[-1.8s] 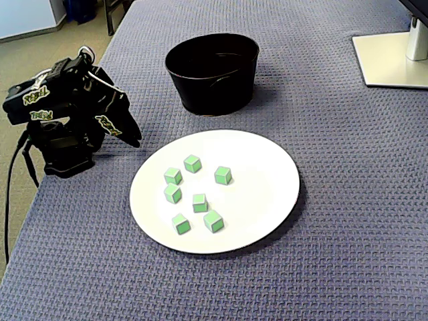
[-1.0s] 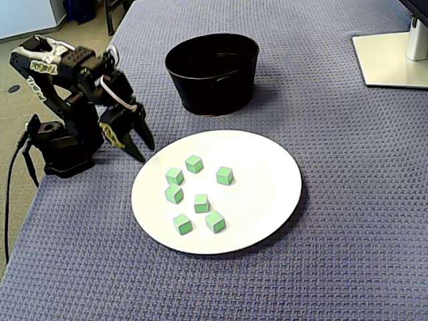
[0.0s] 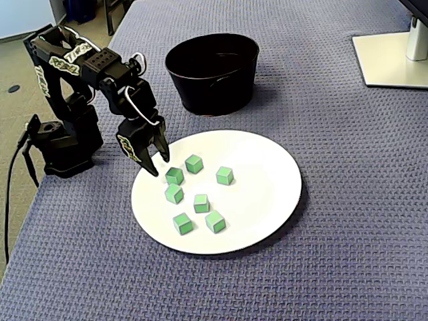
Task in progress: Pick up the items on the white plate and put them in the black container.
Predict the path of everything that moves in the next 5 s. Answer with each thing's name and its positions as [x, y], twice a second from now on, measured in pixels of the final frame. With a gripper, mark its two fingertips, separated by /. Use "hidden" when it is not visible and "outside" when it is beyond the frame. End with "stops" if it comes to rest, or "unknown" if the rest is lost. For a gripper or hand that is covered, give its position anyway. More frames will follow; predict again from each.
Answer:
green cube: [175, 177] [175, 177] [175, 176] [168, 165] hidden hidden hidden [225, 78] stops
gripper: [159, 179]/[165, 174] [172, 185]/[178, 178] [173, 190]/[178, 184] [165, 179]/[166, 177] [190, 67]/[191, 65] [206, 42]/[207, 40] [208, 74]/[215, 66] [193, 62]/[213, 40] [172, 149]/[193, 134] [180, 170]/[198, 159] [186, 175]/[202, 164]

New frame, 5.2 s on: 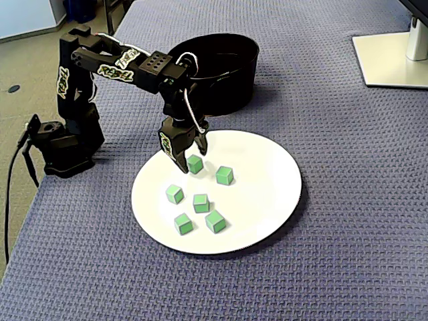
green cube: [194, 164] [193, 167] [195, 84] [198, 23] hidden hidden hidden hidden hidden hidden hidden
gripper: [188, 176]/[199, 169] [191, 176]/[193, 175] [184, 74]/[186, 72] [207, 49]/[209, 48] [208, 73]/[218, 61] [173, 67]/[192, 48] [142, 160]/[170, 146] [160, 197]/[184, 182] [162, 207]/[184, 193] [163, 213]/[177, 204] [168, 211]/[170, 210]

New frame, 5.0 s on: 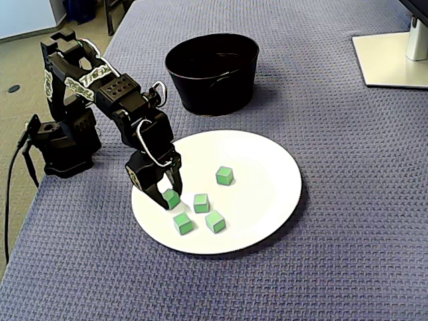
green cube: [171, 199] [180, 66] [209, 1] [206, 57] [202, 78] [202, 78] [202, 78] [202, 78] [202, 78] [202, 78] hidden
green cube: [225, 176] [225, 176] [225, 176] [225, 176] [225, 176] [225, 176] [225, 176] [225, 176] [225, 176] [221, 182] [230, 114]
gripper: [168, 211]/[170, 210] [178, 82]/[180, 80] [213, 12]/[214, 10] [209, 66]/[213, 61] [201, 30]/[215, 2] [218, 120]/[236, 98] [217, 167]/[235, 145] [218, 188]/[236, 166] [226, 195]/[237, 181] [224, 194]/[226, 193] [233, 130]/[235, 128]

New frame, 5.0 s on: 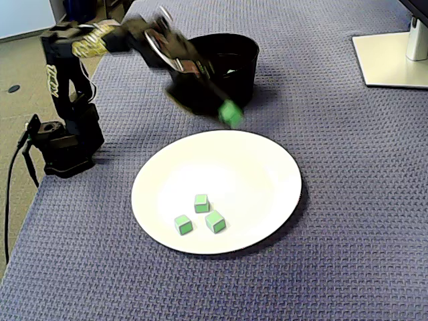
green cube: [230, 114] hidden [209, 41] [213, 75] stops
green cube: [201, 203] [201, 203] [201, 203] [201, 203] [201, 203] [201, 203] [201, 203] [196, 191] [178, 124] hidden [203, 68]
gripper: [233, 130]/[235, 128] outside [211, 54]/[213, 53] [203, 39]/[219, 14] [174, 133]/[210, 125] [177, 190]/[214, 197] [181, 209]/[208, 211] [183, 212]/[191, 213] [180, 184]/[182, 184] outside [199, 53]/[200, 51]

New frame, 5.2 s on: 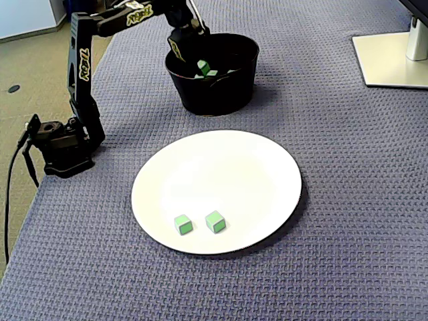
green cube: [183, 224] [183, 224] [183, 224] [183, 224] [183, 224] [183, 224] [176, 225] [172, 219] [188, 94] [205, 14] hidden
gripper: [200, 76]/[202, 75] [187, 30]/[209, 4] [141, 116]/[185, 94] [140, 200]/[182, 186] [156, 233]/[191, 220] [162, 239]/[183, 231] [167, 241]/[170, 240] [171, 237]/[173, 237] [178, 118]/[181, 116] outside [213, 66]/[214, 65]

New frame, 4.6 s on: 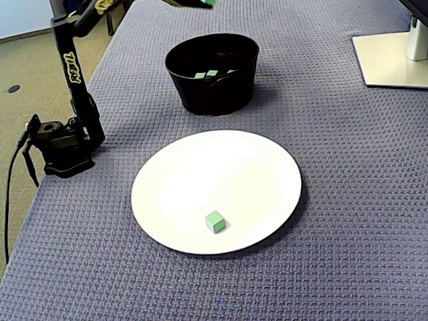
green cube: [215, 222] [215, 222] [215, 222] [215, 222] [215, 222] [215, 222] [215, 222] [198, 209] [187, 201] hidden [211, 68]
gripper: [213, 9]/[214, 7] [211, 72]/[212, 70] [201, 20]/outside [178, 106]/[221, 67] [192, 208]/[236, 187] [195, 235]/[236, 216] [196, 241]/[223, 230] [198, 242]/[201, 241] [172, 133]/[174, 131] outside [211, 73]/[213, 71]

